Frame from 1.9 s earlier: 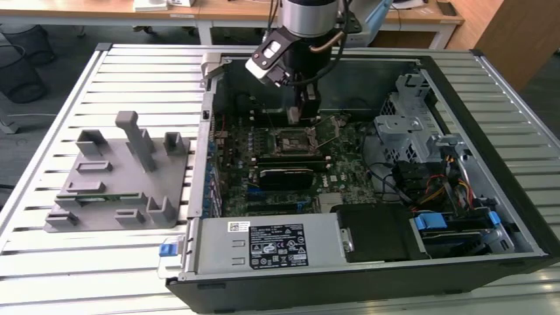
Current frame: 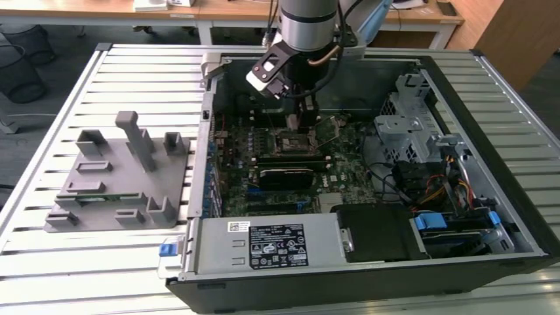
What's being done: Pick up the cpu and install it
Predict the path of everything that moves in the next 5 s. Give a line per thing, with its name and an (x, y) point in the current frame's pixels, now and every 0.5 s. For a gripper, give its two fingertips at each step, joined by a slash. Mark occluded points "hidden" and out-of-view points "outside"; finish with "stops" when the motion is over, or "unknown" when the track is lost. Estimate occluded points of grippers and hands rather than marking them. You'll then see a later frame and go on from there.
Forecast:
silver square CPU: (297, 122) (297, 123) (296, 126) (296, 128) (296, 128) (296, 128) (296, 129) (295, 130) stops
gripper: (301, 135)/(298, 119) (301, 137)/(297, 121) (300, 139)/(297, 123) (299, 141)/(297, 125) (299, 141)/(296, 125) (299, 141)/(296, 125) (299, 142)/(296, 126) (299, 142)/(296, 126) (298, 143)/(295, 128) stops

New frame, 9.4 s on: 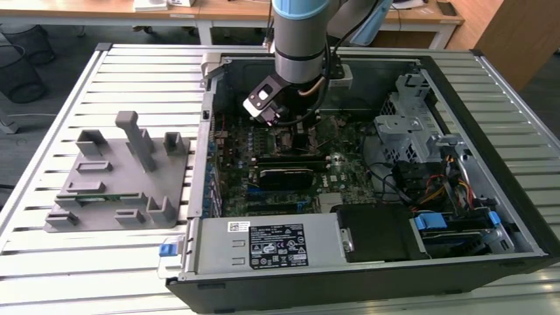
gripper: (295, 154)/(293, 135) (295, 153)/(293, 135) (295, 153)/(293, 134) (295, 153)/(293, 134) (295, 152)/(293, 133) (295, 149)/(293, 132) (295, 144)/(294, 132) (294, 138)/(294, 135) (293, 135)/(293, 134) stops

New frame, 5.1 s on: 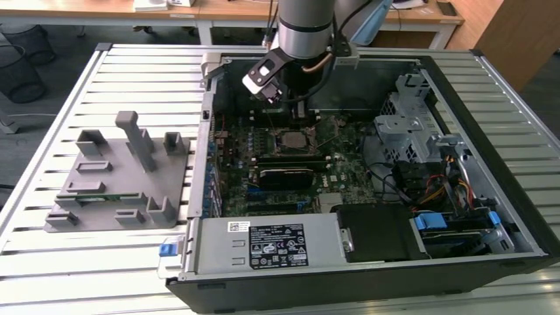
gripper: (294, 131)/(294, 131) (294, 128)/(294, 128) (294, 124)/(294, 123) (295, 123)/(294, 122) (295, 126)/(295, 126) (301, 126)/(301, 126) (309, 126)/(309, 125) (310, 124)/(310, 123) (314, 124)/(314, 123) stops

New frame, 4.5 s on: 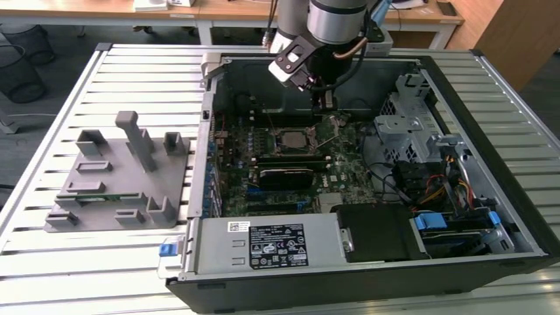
gripper: (315, 124)/(315, 123) (316, 124)/(316, 123) (320, 124)/(320, 123) (323, 124)/(323, 124) (325, 124)/(325, 124) (328, 125)/(328, 124) (330, 123)/(330, 123) (333, 123)/(333, 123) (335, 123)/(335, 123) stops

